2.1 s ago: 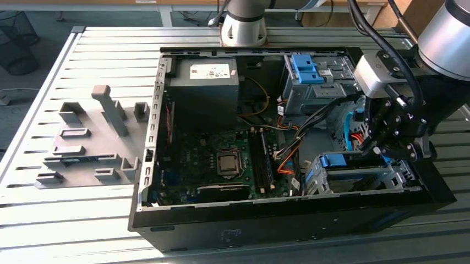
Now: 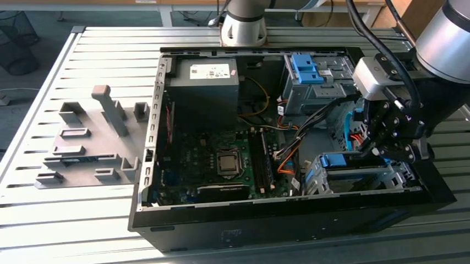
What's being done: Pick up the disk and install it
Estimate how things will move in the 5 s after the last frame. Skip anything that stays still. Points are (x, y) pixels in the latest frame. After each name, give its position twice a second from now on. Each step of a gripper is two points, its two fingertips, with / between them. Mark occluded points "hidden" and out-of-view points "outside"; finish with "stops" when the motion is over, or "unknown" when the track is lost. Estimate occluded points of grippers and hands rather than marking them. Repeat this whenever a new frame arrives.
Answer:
black robot gripper: (358, 150)/(362, 155) (360, 149)/(363, 155) (361, 148)/(365, 154) (362, 147)/(366, 152) (363, 145)/(366, 151) (364, 143)/(368, 149) (364, 142)/(369, 148) (364, 141)/(368, 147) stops

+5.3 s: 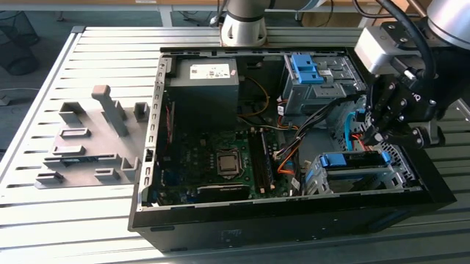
black robot gripper: (362, 137)/(366, 144) (361, 136)/(365, 142) (360, 134)/(365, 141) (361, 133)/(365, 140) (362, 132)/(366, 139) (362, 131)/(366, 138) (361, 131)/(366, 137) (361, 130)/(366, 137) (360, 130)/(365, 137) (360, 129)/(365, 136) (358, 126)/(364, 132)

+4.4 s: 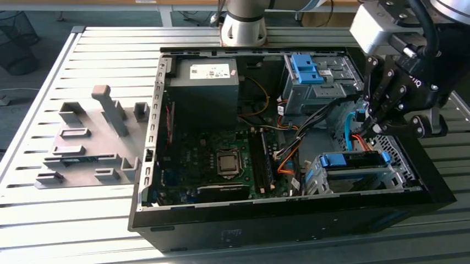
black robot gripper: (360, 130)/(365, 136) (359, 126)/(364, 133) (358, 123)/(363, 129) (356, 119)/(362, 126) (355, 116)/(361, 123) (354, 112)/(360, 119) stops

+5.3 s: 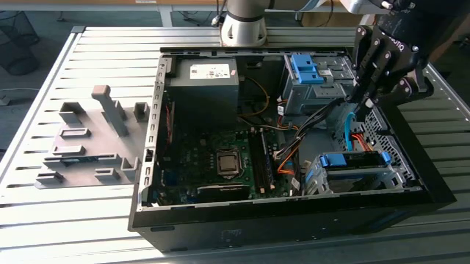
black robot gripper: (354, 109)/(360, 119) (354, 111)/(360, 120) (354, 112)/(359, 121) (353, 113)/(359, 121) (353, 114)/(359, 122) (352, 115)/(358, 123) (351, 117)/(357, 125) (350, 119)/(357, 127) (350, 119)/(357, 127) (350, 121)/(357, 130) (350, 124)/(357, 133)

